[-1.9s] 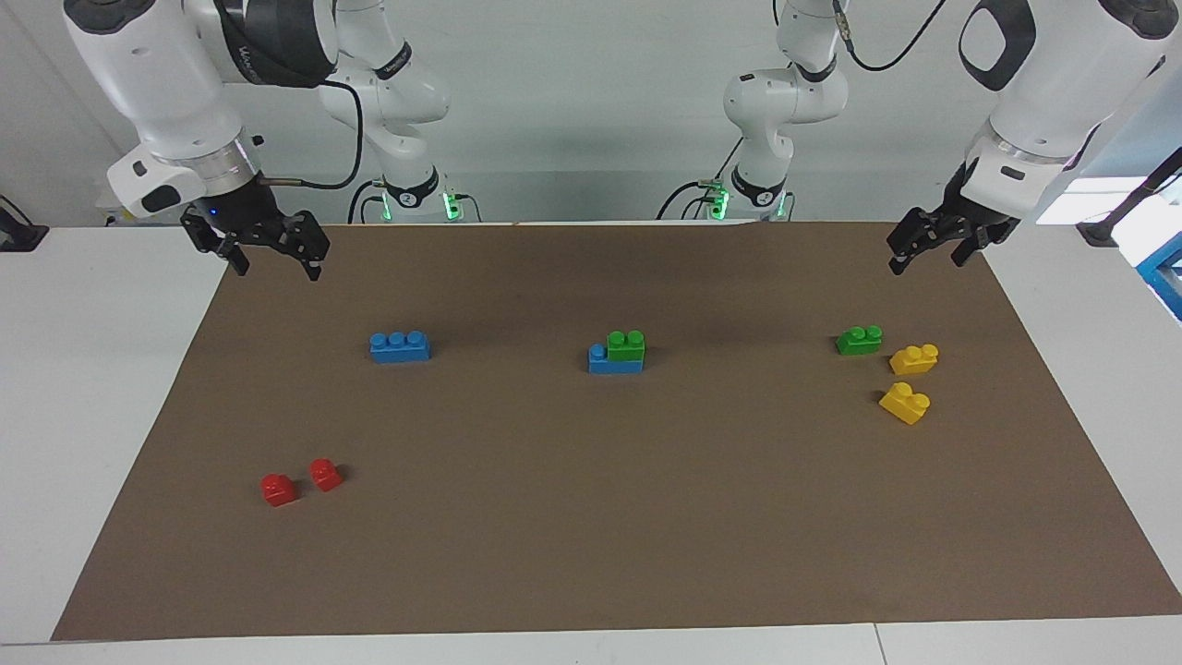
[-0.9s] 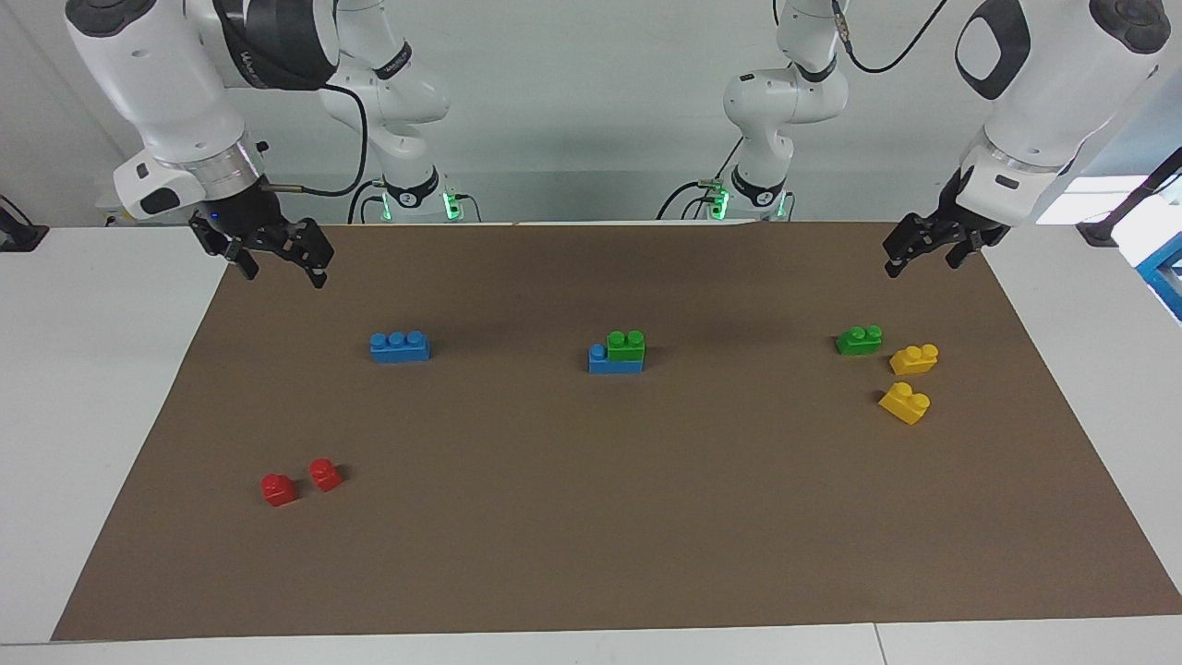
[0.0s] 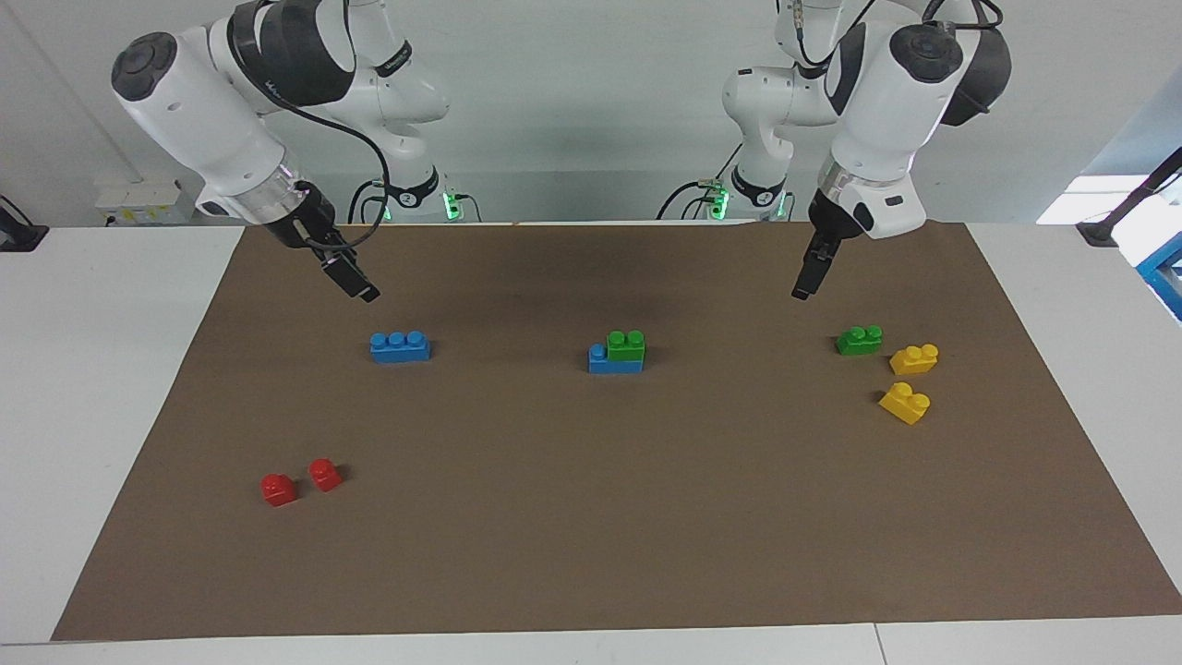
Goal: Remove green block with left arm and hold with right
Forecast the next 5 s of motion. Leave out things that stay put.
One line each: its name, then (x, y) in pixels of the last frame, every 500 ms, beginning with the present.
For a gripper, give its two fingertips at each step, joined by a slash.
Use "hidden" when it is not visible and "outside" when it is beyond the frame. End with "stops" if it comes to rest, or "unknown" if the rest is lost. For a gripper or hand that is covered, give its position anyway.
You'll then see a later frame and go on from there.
robot's left gripper: (800, 296)/(812, 254) (742, 297)/(734, 256) (693, 318)/(674, 279) (670, 341)/(649, 303) (652, 352)/(634, 313) (640, 353)/(622, 315) stops
robot's right gripper: (356, 259)/(376, 297) (449, 274)/(458, 318) (500, 289)/(501, 334) (533, 293)/(536, 338) (560, 305)/(559, 348) (580, 315)/(578, 356) (581, 329)/(580, 369) (587, 336)/(587, 375) (601, 337)/(602, 375) stops

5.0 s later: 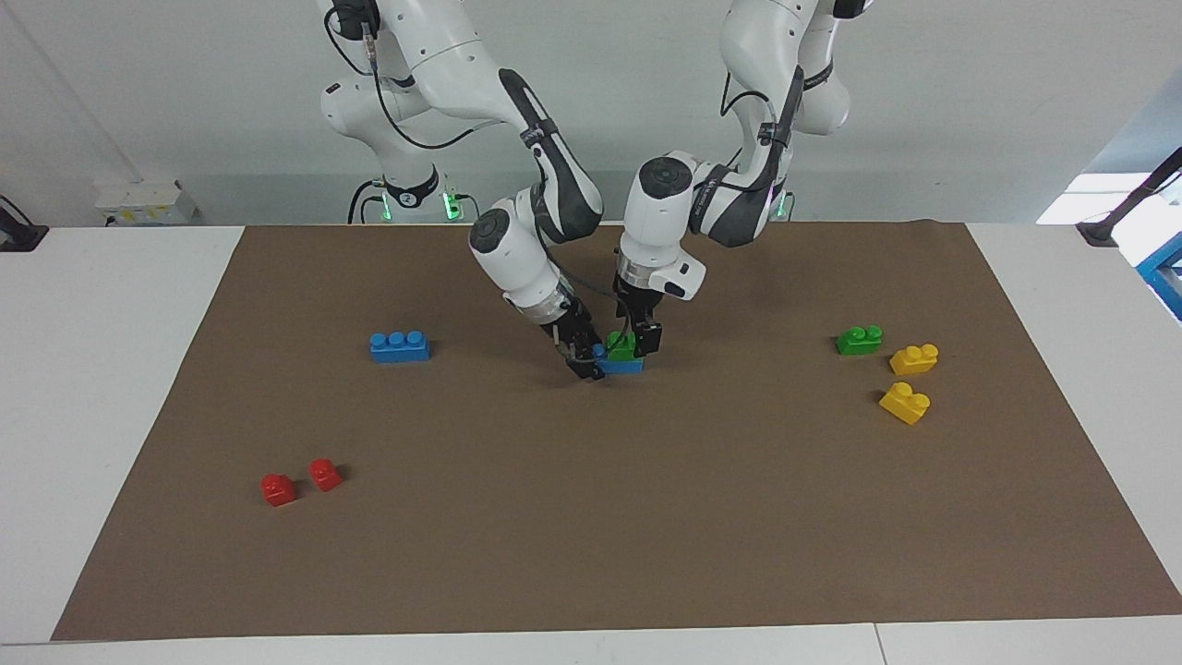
green block: (626, 345) (624, 344) (620, 344) (621, 337) (627, 322) (665, 316) (747, 336) (795, 351) (814, 361) (823, 367) (824, 368)
long blue block: (617, 360) (617, 358) (613, 358) (611, 358) (611, 358) (589, 364) (476, 376) (420, 393) (400, 397) (391, 405) (390, 410)
robot's left gripper: (639, 356)/(622, 320) (639, 357)/(622, 320) (633, 355)/(622, 331) (631, 353)/(624, 338) (642, 333)/(634, 319) (683, 327)/(677, 312) (759, 349)/(758, 333) (810, 365)/(811, 349) (833, 376)/(836, 362) (833, 384)/(838, 371) (833, 383)/(841, 372)
robot's right gripper: (598, 346)/(601, 377) (601, 357)/(602, 371) (596, 359)/(598, 372) (595, 359)/(597, 372) (594, 359)/(596, 373) (570, 365)/(572, 379) (461, 380)/(463, 396) (405, 396)/(406, 412) (376, 403)/(378, 418) (377, 409)/(378, 424) (376, 414)/(377, 429)

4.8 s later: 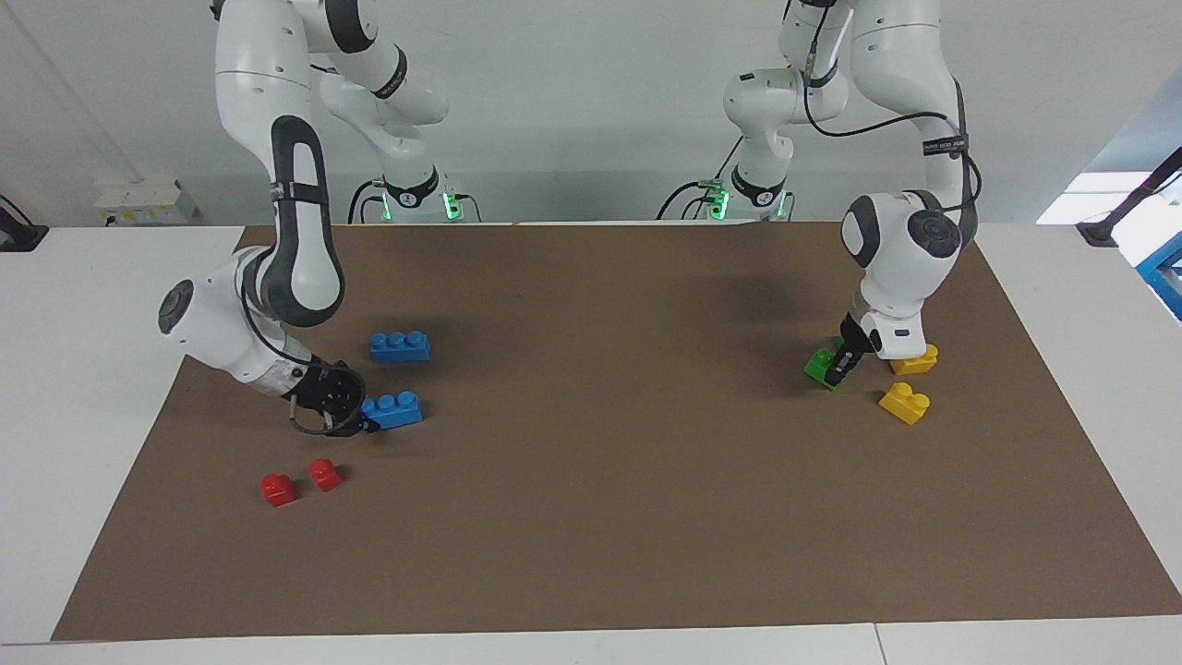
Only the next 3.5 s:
robot's left gripper: (833, 383)/(841, 372) (833, 387)/(847, 366) (864, 384)/(884, 352) (886, 374)/(909, 342) (897, 335)/(931, 308) (890, 274)/(942, 262) (881, 264)/(936, 254) (881, 273)/(936, 263)
robot's right gripper: (376, 413)/(377, 429) (376, 414)/(377, 429) (387, 406)/(389, 429) (367, 349)/(375, 384) (308, 279)/(331, 306) (238, 218)/(295, 225) (248, 198)/(316, 197) (249, 216)/(318, 215)

